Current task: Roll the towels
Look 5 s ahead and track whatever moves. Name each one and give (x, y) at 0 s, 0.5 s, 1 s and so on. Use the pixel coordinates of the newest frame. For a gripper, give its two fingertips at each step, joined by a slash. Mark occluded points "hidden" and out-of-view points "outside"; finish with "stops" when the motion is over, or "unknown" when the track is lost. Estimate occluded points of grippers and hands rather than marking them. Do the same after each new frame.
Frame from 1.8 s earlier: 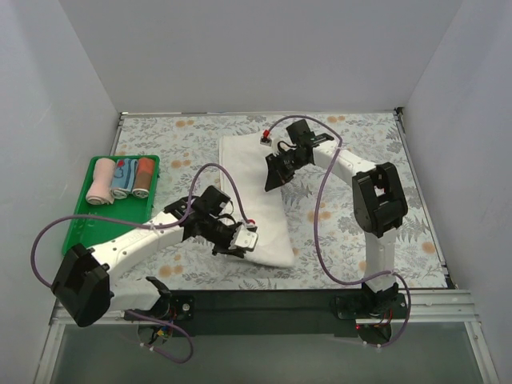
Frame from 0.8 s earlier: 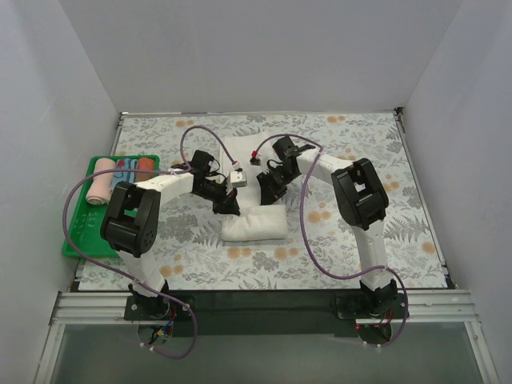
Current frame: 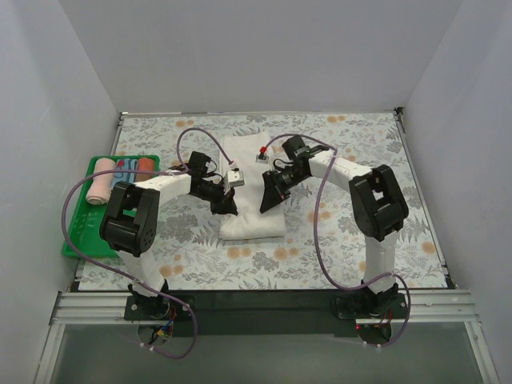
white towel: (249, 189) (249, 189) (249, 189) (249, 189) (249, 189) (250, 199) (250, 198) (249, 197) (249, 198) (249, 201) (249, 204)
robot's left gripper: (239, 217)/(239, 217) (217, 201)/(221, 202) (237, 219)/(245, 235) (239, 231)/(246, 250) (245, 235)/(246, 239) (245, 249)/(247, 250) (248, 242)/(250, 242) (248, 240)/(249, 239) (236, 231)/(243, 230) (207, 193)/(222, 202) (233, 236)/(240, 261)
robot's right gripper: (261, 211)/(262, 210) (261, 221)/(262, 221) (260, 222)/(261, 222) (259, 223)/(260, 223) (258, 222)/(260, 222) (288, 183)/(298, 173) (279, 224)/(283, 200) (264, 244)/(263, 230) (260, 234)/(260, 233) (257, 241)/(257, 240) (254, 242)/(254, 242)

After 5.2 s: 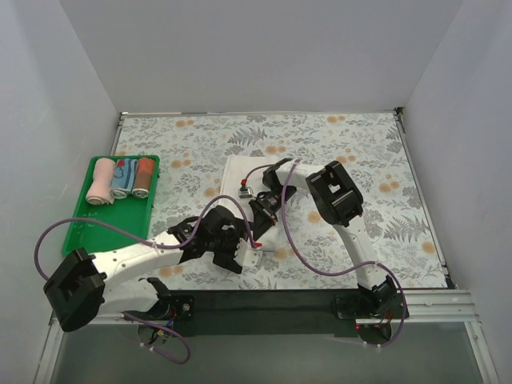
white towel: (249, 204) (249, 204) (251, 203) (251, 203) (250, 202) (248, 207) (246, 213) (244, 217) (244, 218) (245, 217) (246, 214)
robot's left gripper: (237, 238)/(243, 263) (243, 243)/(245, 250) (246, 242)/(249, 247) (248, 237)/(251, 237) (249, 235)/(251, 235) (232, 227)/(243, 227) (195, 177)/(212, 183) (220, 226)/(229, 250) (237, 241)/(240, 258) (243, 244)/(244, 247) (244, 237)/(245, 239)
robot's right gripper: (254, 242)/(254, 242) (256, 231)/(259, 233) (289, 179)/(295, 171) (273, 229)/(275, 208) (260, 243)/(259, 224) (256, 241)/(255, 237) (256, 244)/(256, 242) (252, 243)/(252, 242) (252, 242)/(253, 242) (254, 236)/(258, 238) (293, 190)/(298, 187)

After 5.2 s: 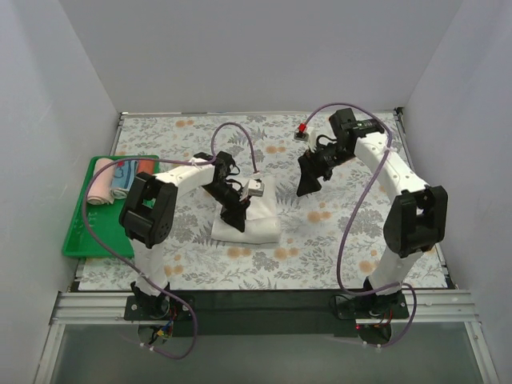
white towel: (246, 213) (246, 212) (246, 212) (239, 218) (238, 224) (239, 229) (239, 229) (242, 228) (243, 227) (243, 224) (243, 222)
robot's left gripper: (245, 233)/(246, 234) (245, 228)/(247, 228) (244, 227)/(246, 225) (211, 197)/(222, 199) (213, 216)/(224, 234) (229, 236)/(235, 262) (235, 245)/(237, 249) (240, 243)/(242, 248) (240, 243)/(243, 248) (242, 235)/(244, 236) (242, 228)/(245, 227)
robot's right gripper: (297, 193)/(303, 182) (264, 233)/(264, 207) (255, 228)/(255, 227) (249, 234)/(249, 233) (246, 235)/(246, 235) (247, 240)/(247, 240) (249, 237)/(251, 237) (262, 226)/(266, 226) (262, 223)/(269, 223) (290, 185)/(300, 178) (260, 227)/(262, 201)

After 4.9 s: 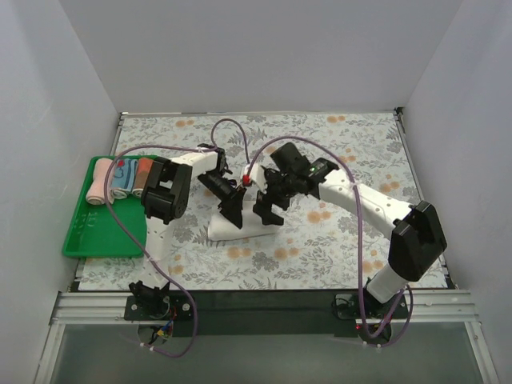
white towel: (243, 222) (241, 221) (239, 219) (238, 218) (244, 231) (243, 228) (243, 226) (238, 234) (196, 189) (151, 206) (125, 216)
robot's left gripper: (242, 229)/(245, 227) (242, 227)/(245, 225) (229, 213)/(236, 209) (199, 186)/(211, 193) (234, 224)/(240, 247) (243, 234)/(247, 260) (248, 237)/(250, 246) (242, 243)/(245, 253) (198, 191)/(202, 200) (118, 200)/(124, 207) (121, 231)/(127, 236)
robot's right gripper: (263, 221)/(267, 196) (256, 231)/(254, 214) (253, 223)/(252, 217) (253, 222)/(252, 218) (253, 235)/(253, 236) (253, 235)/(253, 236) (255, 235)/(255, 237) (277, 215)/(280, 215) (288, 204)/(293, 202) stops

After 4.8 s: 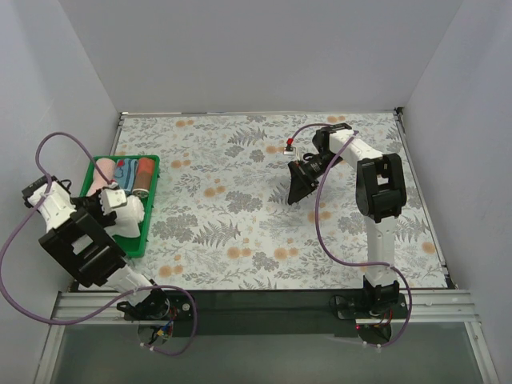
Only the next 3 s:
white towel: (125, 216) (125, 216) (126, 217) (129, 224) (130, 230) stops
robot's left gripper: (116, 221)/(122, 226) (123, 234)/(129, 238) (118, 217)/(123, 222) (126, 232)/(131, 237) (123, 234)/(130, 242) (115, 223)/(129, 236) (134, 156)/(147, 180)

